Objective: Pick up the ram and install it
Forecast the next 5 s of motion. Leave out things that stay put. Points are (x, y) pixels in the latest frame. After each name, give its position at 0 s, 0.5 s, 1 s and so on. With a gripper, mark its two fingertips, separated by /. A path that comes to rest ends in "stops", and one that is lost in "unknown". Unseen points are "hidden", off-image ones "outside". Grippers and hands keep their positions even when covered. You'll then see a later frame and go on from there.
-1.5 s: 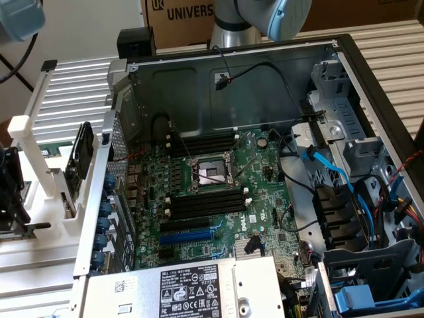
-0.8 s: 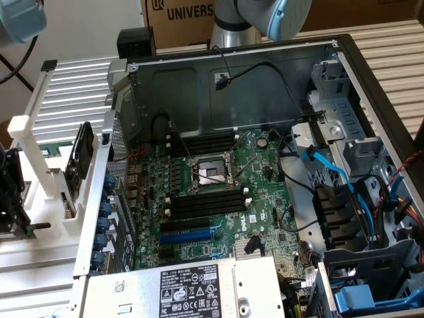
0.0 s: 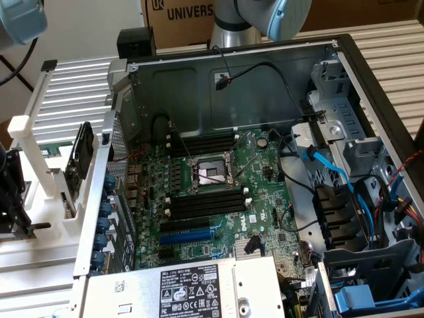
green RAM stick: (13, 230) (13, 230) (13, 230) (12, 229) (9, 225) (6, 222) (3, 219) (2, 211) (0, 202) (0, 194) (0, 185)
black robot gripper: (27, 236)/(30, 225) (28, 234)/(30, 226) (29, 233)/(30, 227) (27, 230)/(28, 226) (22, 227)/(23, 223) (18, 223)/(19, 219) (13, 219)/(14, 215) (7, 211)/(8, 207) (1, 201)/(1, 197) (0, 193)/(0, 189) (0, 183)/(0, 179)

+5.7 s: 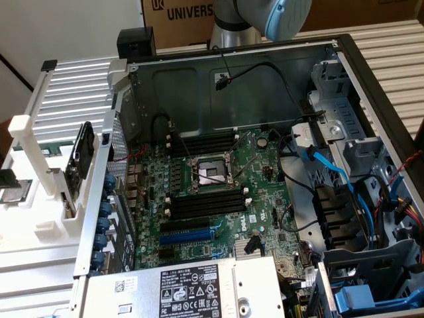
green RAM stick: (0, 182) (0, 171) (1, 158) (3, 145) (8, 136) (14, 132) (21, 128) (24, 120) (27, 111) (36, 109) (47, 107)
black robot gripper: (0, 179)/(0, 175) (0, 169)/(0, 165) (2, 156)/(2, 152) (12, 142)/(13, 138) (20, 134)/(22, 130) (27, 129)/(28, 125) (33, 125)/(35, 121) (36, 117)/(38, 113) (40, 108)/(41, 104) (48, 105)/(49, 101) (59, 103)/(60, 99)

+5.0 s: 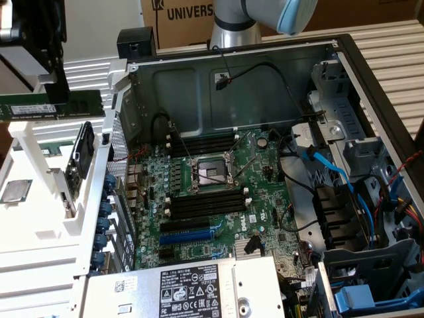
green RAM stick: (47, 107) (57, 105) (69, 103) (83, 101) (97, 99) (112, 96) (130, 94) (148, 91) (165, 88) (175, 88) (181, 89)
black robot gripper: (59, 103)/(60, 99) (69, 101)/(70, 97) (81, 100)/(82, 96) (95, 98)/(96, 94) (109, 96)/(109, 92) (124, 94)/(125, 90) (144, 91)/(144, 87) (162, 89)/(162, 85) (178, 85)/(178, 81) (188, 84)/(188, 80) (194, 86)/(194, 82)

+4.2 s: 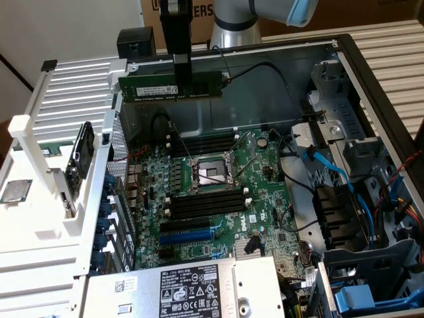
green RAM stick: (172, 87) (178, 88) (184, 89) (189, 91) (192, 103) (194, 115) (196, 120) (199, 123) stops
black robot gripper: (184, 83)/(184, 79) (190, 85)/(190, 81) (196, 87)/(196, 83) (202, 88)/(202, 84) (204, 100)/(204, 96) (206, 112)/(206, 108) (209, 117)/(209, 113) (212, 120)/(212, 116) stops

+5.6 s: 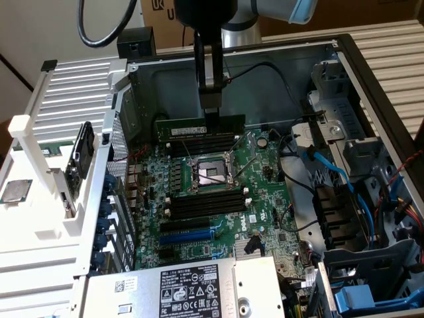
green RAM stick: (201, 128) (201, 130) (201, 133) (201, 136) (201, 138) (202, 137) (202, 138) (202, 140) (202, 145) (203, 149) (203, 153)
black robot gripper: (213, 126)/(213, 122) (212, 128)/(212, 124) (212, 131)/(212, 127) (213, 134)/(213, 131) (213, 136)/(213, 133) (213, 135)/(213, 131) (213, 136)/(213, 132) (213, 138)/(213, 134) (213, 142)/(213, 138) (213, 146)/(213, 142) (214, 150)/(214, 146)

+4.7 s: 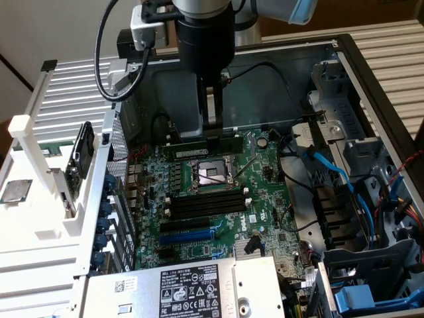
green RAM stick: (203, 150) (203, 155) (204, 159) (204, 164) (205, 169) (205, 173) (206, 177) (207, 180) (207, 182) stops
black robot gripper: (213, 148)/(213, 144) (214, 152)/(214, 148) (214, 156)/(214, 152) (215, 162)/(215, 158) (215, 167)/(215, 163) (216, 171)/(216, 167) (217, 175)/(217, 171) (218, 179)/(218, 175) (218, 181)/(218, 177) (219, 183)/(219, 179) (219, 184)/(219, 180)

